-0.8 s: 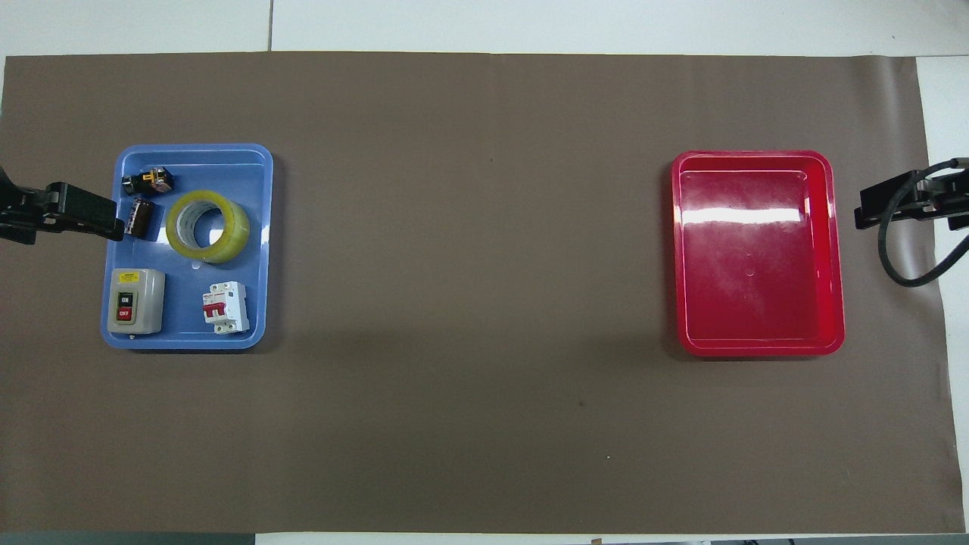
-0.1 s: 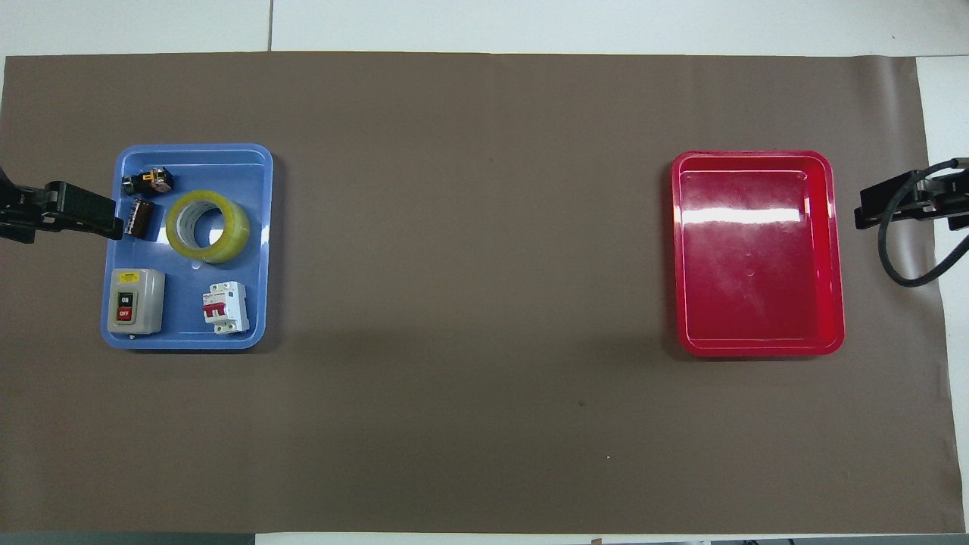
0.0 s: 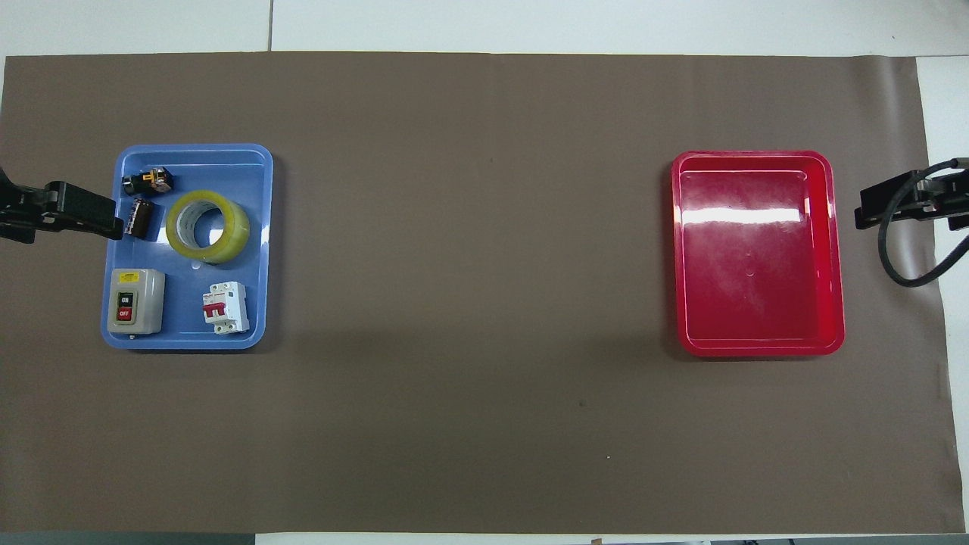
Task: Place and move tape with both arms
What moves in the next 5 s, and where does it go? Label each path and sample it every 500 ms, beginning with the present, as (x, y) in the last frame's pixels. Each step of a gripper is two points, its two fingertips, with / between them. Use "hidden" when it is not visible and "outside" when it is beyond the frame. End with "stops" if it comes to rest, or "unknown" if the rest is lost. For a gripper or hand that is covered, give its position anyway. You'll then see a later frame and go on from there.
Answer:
yellow tape roll: (207, 226) (207, 226) (207, 226) (207, 226) (207, 226) (219, 205) (375, 196) (464, 220) (474, 229) stops
robot's left gripper: (108, 227)/(23, 232) (116, 207)/(34, 211) (148, 193)/(85, 202) (169, 210)/(124, 218) (184, 219)/(150, 225) (180, 212)/(168, 215) (352, 189)/(339, 195) (454, 227)/(442, 232) (436, 203)/(396, 224) (194, 187)/(119, 211) (119, 240)/(35, 247)
robot's right gripper: (953, 219)/(864, 218) (953, 219)/(865, 218) (953, 219)/(865, 218) (954, 219)/(865, 218) (954, 219)/(866, 218) (954, 219)/(866, 218) (960, 220)/(871, 219) (961, 214)/(877, 216) (904, 213)/(833, 221) (707, 227)/(641, 231) (589, 221)/(530, 221)

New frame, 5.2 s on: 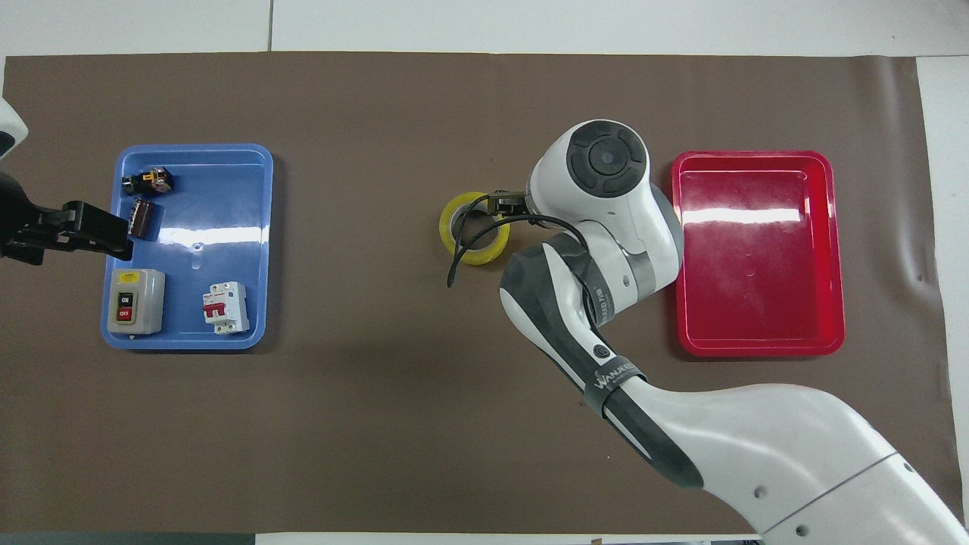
yellow tape roll: (474, 229) (474, 229) (481, 234) (555, 221) (721, 242) (774, 260) (767, 262) stops
robot's right gripper: (564, 211)/(508, 210) (530, 224)/(478, 227) (521, 230)/(496, 236) (577, 212)/(564, 215) (774, 235)/(759, 239) (818, 252)/(805, 257) (795, 247)/(783, 251) (791, 251)/(779, 256) (827, 225)/(778, 242) (927, 239)/(847, 232) outside/(911, 251)

